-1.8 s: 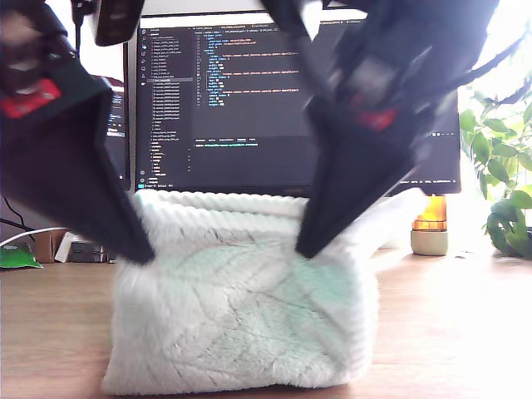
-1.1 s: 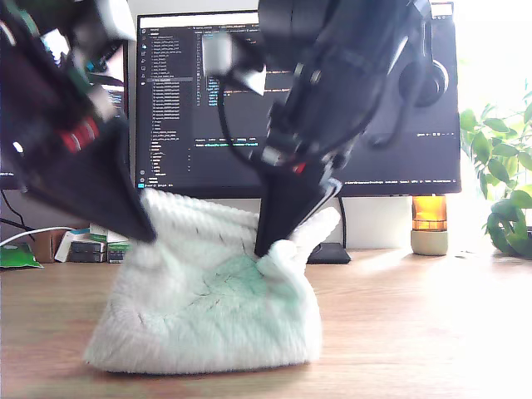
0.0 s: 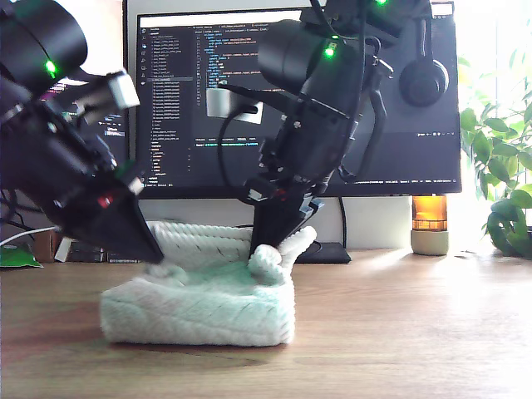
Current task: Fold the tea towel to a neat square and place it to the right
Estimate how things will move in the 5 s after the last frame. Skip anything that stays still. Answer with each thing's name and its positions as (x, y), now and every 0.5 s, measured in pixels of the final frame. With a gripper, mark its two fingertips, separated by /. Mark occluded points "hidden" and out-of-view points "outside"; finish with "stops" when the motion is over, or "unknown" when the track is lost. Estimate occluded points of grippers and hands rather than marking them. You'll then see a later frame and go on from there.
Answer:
mint green tea towel: (204, 290) (198, 295) (206, 292) (223, 284) (222, 294) stops
left gripper: (158, 263)/(163, 258) (157, 268)/(163, 262) (145, 269)/(151, 262) (142, 271)/(148, 264) (139, 259)/(145, 252) (126, 199)/(131, 193) (112, 139)/(117, 133) (113, 125)/(119, 117) (119, 121)/(125, 111) (108, 131)/(116, 121) (106, 133)/(114, 123)
right gripper: (258, 267)/(250, 261) (257, 279)/(249, 273) (262, 271)/(252, 263) (242, 226)/(240, 222) (248, 222)/(256, 217) (261, 205)/(269, 203) (275, 188)/(282, 188) (251, 200)/(257, 202) (217, 220)/(222, 223) (199, 277)/(205, 275) (206, 293)/(210, 290)

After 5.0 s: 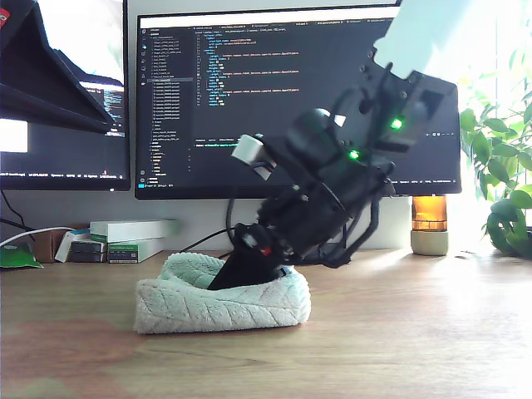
mint green tea towel: (223, 295) (222, 290) (313, 282) (419, 286) (516, 302) (525, 304) stops
left gripper: (106, 133)/(114, 123) (106, 134)/(114, 124) (106, 134)/(114, 124) (106, 133)/(114, 124) (107, 132)/(115, 122) (108, 130)/(116, 120) (111, 127)/(119, 116) (112, 125)/(120, 114) (89, 129)/(95, 120) (49, 137)/(55, 131) (10, 145)/(14, 142)
right gripper: (206, 293)/(210, 290) (213, 290)/(219, 288) (299, 280)/(304, 279) (379, 278)/(385, 277) outside outside outside outside outside outside outside

